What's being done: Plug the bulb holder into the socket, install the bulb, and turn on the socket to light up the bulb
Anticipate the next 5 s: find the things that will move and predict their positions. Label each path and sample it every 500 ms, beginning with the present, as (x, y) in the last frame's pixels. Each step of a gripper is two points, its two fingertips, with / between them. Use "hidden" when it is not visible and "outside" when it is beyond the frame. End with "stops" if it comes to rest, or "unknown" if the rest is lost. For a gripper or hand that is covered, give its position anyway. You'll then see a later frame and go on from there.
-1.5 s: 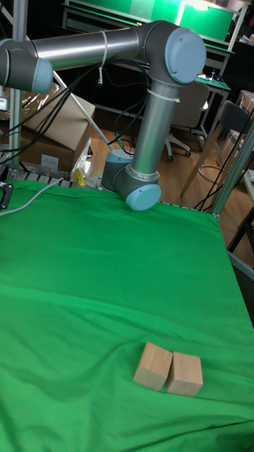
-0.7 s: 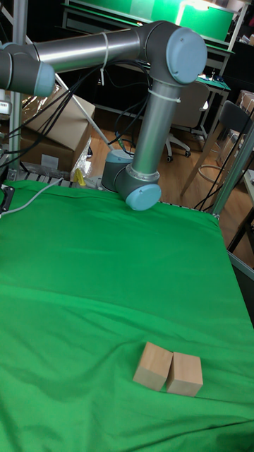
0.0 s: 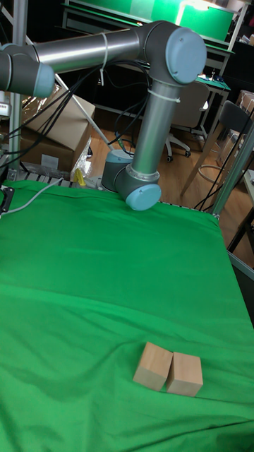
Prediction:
black two-finger gripper: outside outside outside outside outside outside outside outside (0, 232)/(1, 232) (0, 222)/(4, 220) (0, 214)/(6, 211)

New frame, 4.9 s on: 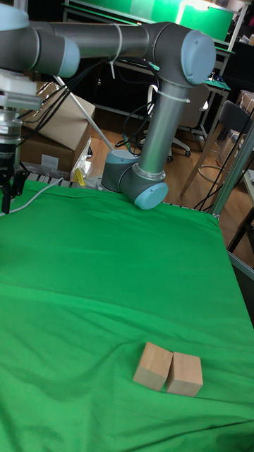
black two-finger gripper: (0, 215)/(6, 213) (0, 209)/(8, 205) (0, 202)/(11, 197) (0, 205)/(9, 200) (0, 208)/(7, 203) (0, 213)/(5, 208) (0, 220)/(2, 214) (0, 224)/(1, 218) outside outside outside

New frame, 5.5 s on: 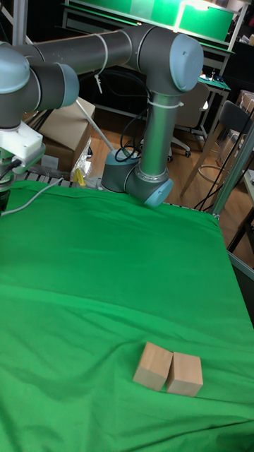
black two-finger gripper: outside outside outside outside outside (0, 244)/(0, 240) (0, 246)/(0, 242) (0, 248)/(0, 245) (0, 249)/(1, 248) (0, 250)/(1, 251) (0, 252)/(1, 253)

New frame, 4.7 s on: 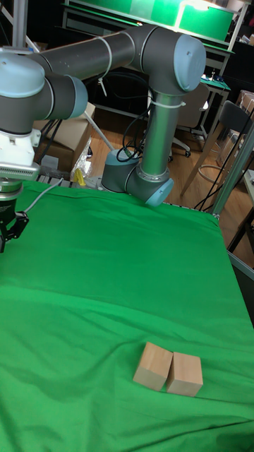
white light bulb: hidden hidden (0, 281) (9, 297) (31, 336) (50, 367) (53, 366) stops
black two-finger gripper: (0, 251)/(2, 252) (0, 253)/(1, 254) outside outside outside outside (0, 240)/(3, 242) (0, 238)/(16, 239) (2, 237)/(21, 238) (5, 238)/(24, 239) (9, 241)/(28, 241)

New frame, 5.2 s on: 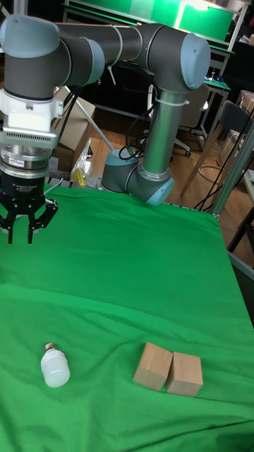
black two-finger gripper: (10, 243)/(30, 243) (14, 244)/(32, 243) (19, 256)/(37, 256) (23, 277)/(43, 276) (27, 298)/(49, 296) (29, 312)/(55, 311) (31, 326)/(61, 326) (34, 333)/(63, 332) (41, 351)/(72, 349) (46, 371)/(81, 368) (40, 374)/(75, 371)

